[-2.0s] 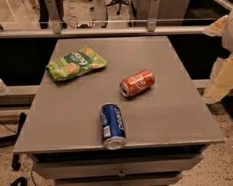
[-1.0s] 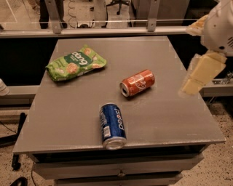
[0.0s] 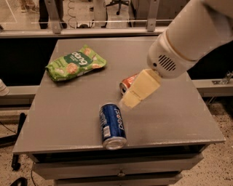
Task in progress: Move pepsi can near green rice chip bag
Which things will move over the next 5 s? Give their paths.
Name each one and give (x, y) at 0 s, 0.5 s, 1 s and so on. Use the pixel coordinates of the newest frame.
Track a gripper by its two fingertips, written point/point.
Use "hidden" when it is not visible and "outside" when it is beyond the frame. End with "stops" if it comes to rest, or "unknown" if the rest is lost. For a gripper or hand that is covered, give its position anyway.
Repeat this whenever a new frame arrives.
blue pepsi can: (113, 126) (113, 126) (113, 126) (113, 126) (113, 126) (113, 126) (113, 126) (112, 123) (113, 111) (114, 100) (118, 78)
robot gripper: (124, 108)/(151, 55) (116, 112)/(146, 62) (107, 116)/(141, 69) (105, 119)/(141, 76) (98, 130)/(141, 97) (91, 136)/(137, 108) (85, 141)/(134, 119) (97, 138)/(125, 125) (101, 126)/(126, 113) (106, 115)/(127, 101) (109, 93)/(132, 80)

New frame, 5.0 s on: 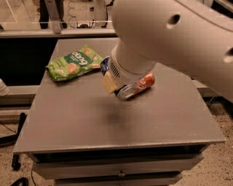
blue pepsi can: (118, 78) (117, 72) (107, 59) (102, 54) (96, 50) (94, 48) (99, 53) (105, 56) (110, 58) (110, 59) (110, 61)
robot gripper: (109, 93)/(132, 80) (108, 87)/(130, 74) (100, 74)/(118, 62) (96, 69)/(112, 57) (92, 63)/(105, 52) (91, 61)/(102, 50) (97, 65)/(108, 54) (103, 68)/(113, 57) (107, 70)/(116, 58) (109, 71)/(117, 59) (108, 72)/(115, 58)

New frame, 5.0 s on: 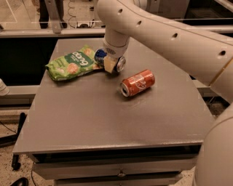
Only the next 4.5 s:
blue pepsi can: (110, 61) (115, 59) stops
robot gripper: (108, 72)/(115, 58) (105, 81)/(119, 53) (103, 81)/(121, 48) (103, 76)/(122, 45) (105, 70)/(126, 42) (110, 69)/(131, 42) (114, 66)/(135, 39) (131, 52)/(149, 23) (148, 39)/(165, 10) (159, 29)/(175, 1)

